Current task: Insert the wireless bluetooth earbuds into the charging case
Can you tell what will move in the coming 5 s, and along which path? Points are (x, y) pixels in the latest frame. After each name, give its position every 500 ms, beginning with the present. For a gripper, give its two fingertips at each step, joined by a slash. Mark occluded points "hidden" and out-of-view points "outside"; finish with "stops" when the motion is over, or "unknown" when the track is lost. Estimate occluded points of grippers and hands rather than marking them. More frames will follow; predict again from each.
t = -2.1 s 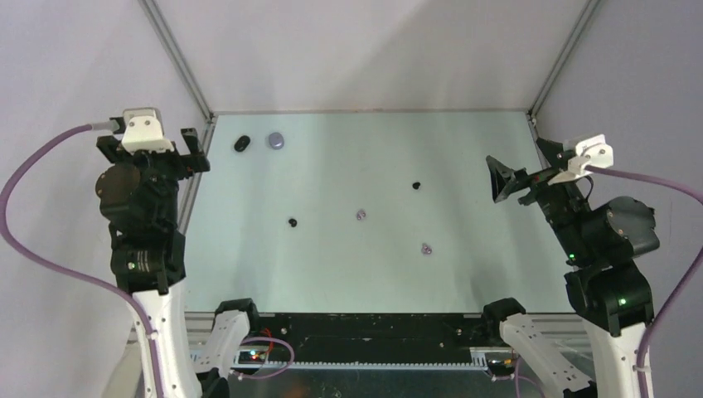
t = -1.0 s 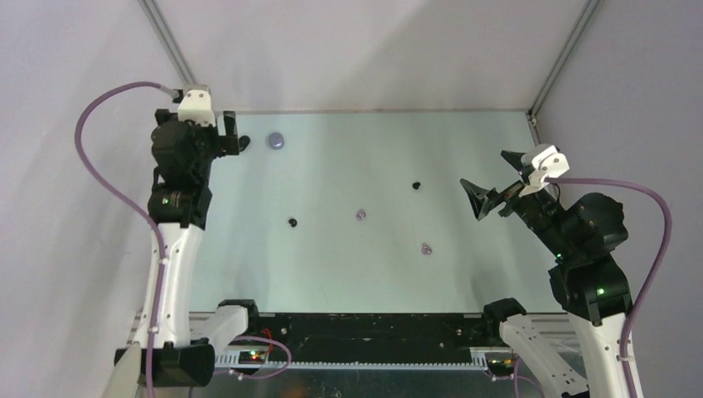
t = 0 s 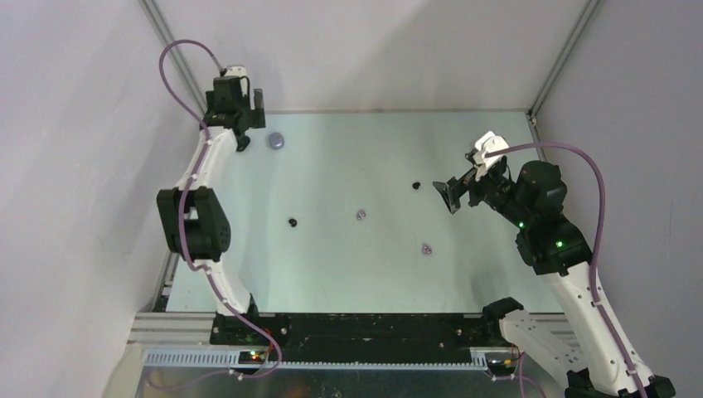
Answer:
robot's left gripper: (226, 120)/(256, 118) (250, 138)/(276, 130) (268, 139)/(293, 131) (240, 118)/(265, 108) (223, 132)/(247, 122) (223, 145)/(243, 130) (231, 142)/(250, 130) (230, 150)/(248, 138) (232, 147)/(250, 136) (235, 146)/(253, 135) (241, 145)/(261, 134)

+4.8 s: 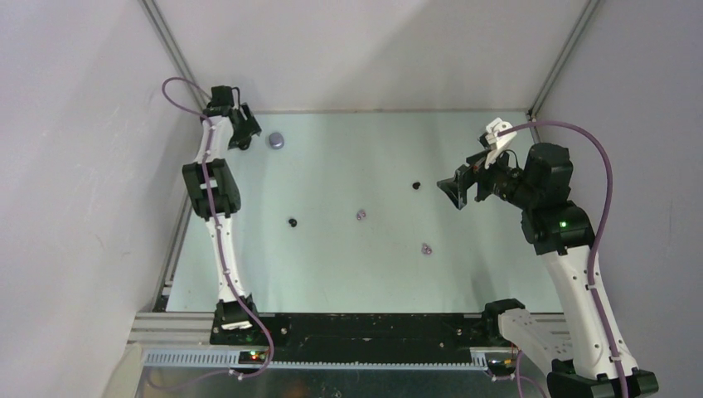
black oval charging case: (244, 142) (246, 139) (247, 137) (247, 137) (247, 137) (247, 138) (244, 140) (238, 144) (234, 146) stops
robot's left gripper: (239, 145)/(258, 134) (245, 143)/(265, 133) (242, 128)/(264, 117) (254, 111)/(256, 108) (256, 125)/(256, 125) (251, 128)/(251, 128) (250, 137)/(250, 137) (244, 147)/(244, 147) (249, 122)/(249, 122) (230, 126)/(230, 126) (236, 139)/(236, 139)
robot's right gripper: (439, 181)/(466, 159) (440, 181)/(467, 159) (442, 180)/(469, 158) (451, 171)/(480, 153) (460, 166)/(490, 152) (466, 163)/(496, 150) stops

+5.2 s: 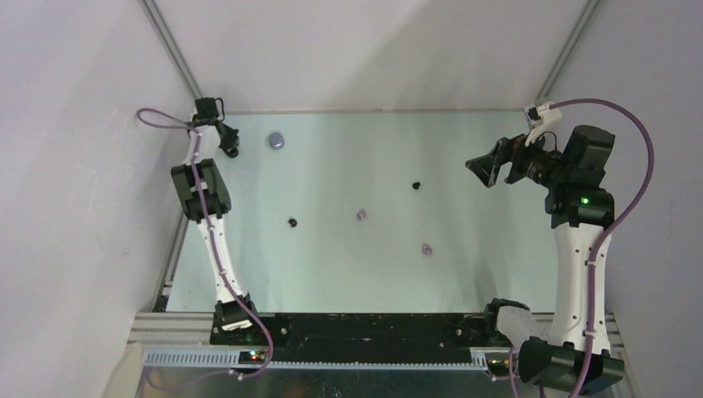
black oval charging case: (231, 150) (225, 154) (222, 156) (222, 156) (222, 156) (222, 156) (222, 156) (223, 156) (238, 168) (301, 181) (340, 193)
robot's left gripper: (237, 144)/(237, 144) (235, 154)/(235, 154) (232, 155)/(236, 149) (210, 136)/(224, 124) (213, 159)/(228, 148) (217, 162)/(231, 151) (218, 163)/(229, 154) (221, 162)/(230, 155) (236, 174)/(246, 169) (302, 186)/(311, 189) (335, 192)/(342, 199)
robot's right gripper: (468, 161)/(495, 149) (468, 161)/(494, 149) (465, 163)/(492, 150) (463, 166)/(489, 152) (463, 166)/(489, 153) (465, 166)/(491, 152) (465, 166)/(491, 153) (463, 166)/(489, 152) (455, 169)/(479, 153) (433, 173)/(454, 154) (426, 180)/(447, 160)

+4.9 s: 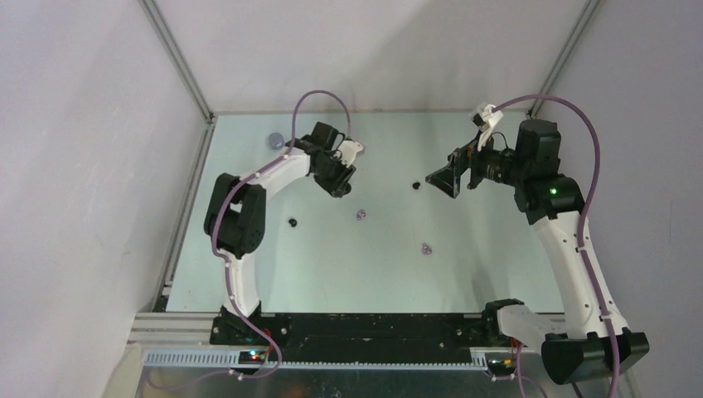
robot's left gripper: (334, 188)/(341, 195) (329, 190)/(344, 207) (290, 144)/(312, 158) (240, 152)/(269, 157) (239, 147)/(269, 153) (241, 150)/(270, 154) (241, 152)/(270, 156) (268, 158)/(290, 155) (325, 144)/(337, 139) (348, 164)/(356, 157) (360, 164)/(364, 157)
robot's right gripper: (427, 177)/(447, 157) (428, 181)/(449, 160) (392, 173)/(410, 149) (342, 189)/(357, 167) (342, 205)/(348, 179) (347, 207)/(347, 185) (342, 205)/(341, 196) (352, 195)/(350, 184) (372, 193)/(372, 181) (375, 186)/(377, 173) (380, 180)/(383, 168)

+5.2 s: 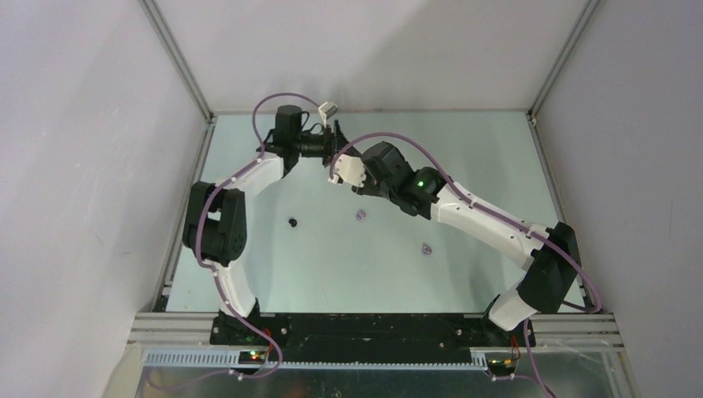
robot's left gripper: (362, 167)/(366, 160) (366, 170)/(369, 166) (368, 173)/(371, 168) (371, 168)/(372, 165) (373, 165)/(373, 164) (370, 154)/(370, 153) (363, 147)/(363, 146) (359, 158)/(359, 157) (356, 153)/(356, 152) (355, 151)/(355, 150) (360, 156)/(360, 156)
robot's right gripper: (379, 180)/(383, 168) (380, 181)/(383, 169) (380, 181)/(383, 169) (381, 177)/(385, 165) (382, 177)/(386, 163) (381, 167)/(401, 138) (395, 157)/(412, 151) (378, 152)/(384, 154) (375, 154)/(381, 157) stops

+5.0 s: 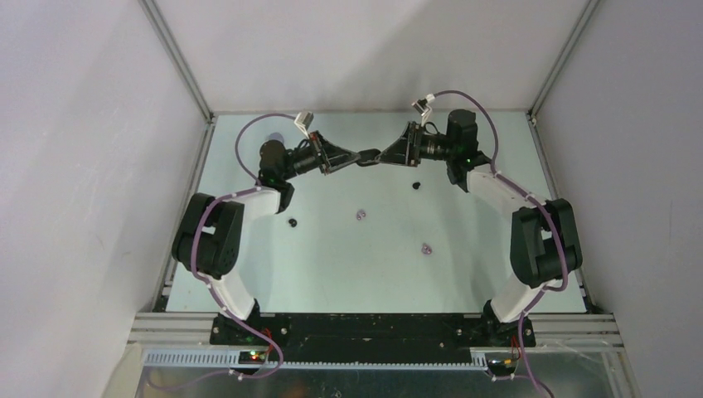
black oval charging case: (368, 157) (369, 156) (370, 157) (371, 157) (375, 161) (381, 168) (387, 176) (398, 177) (413, 174) (408, 165) (392, 146)
robot's left gripper: (360, 156)/(360, 156) (360, 155)/(360, 155) (360, 158)/(360, 158) (361, 156)/(361, 155) (362, 160)/(363, 157) (353, 151)/(353, 153) (354, 157)/(347, 165) (323, 136)/(344, 150) (287, 133)/(316, 151) (329, 150)/(344, 170) (350, 167)/(350, 187)
robot's right gripper: (376, 158)/(380, 159) (380, 162)/(384, 159) (371, 161)/(375, 160) (374, 157)/(376, 157) (381, 155)/(383, 154) (392, 162)/(394, 159) (393, 180)/(394, 174) (405, 180)/(407, 173) (421, 179)/(420, 173) (417, 162)/(417, 156) (398, 148)/(398, 145)

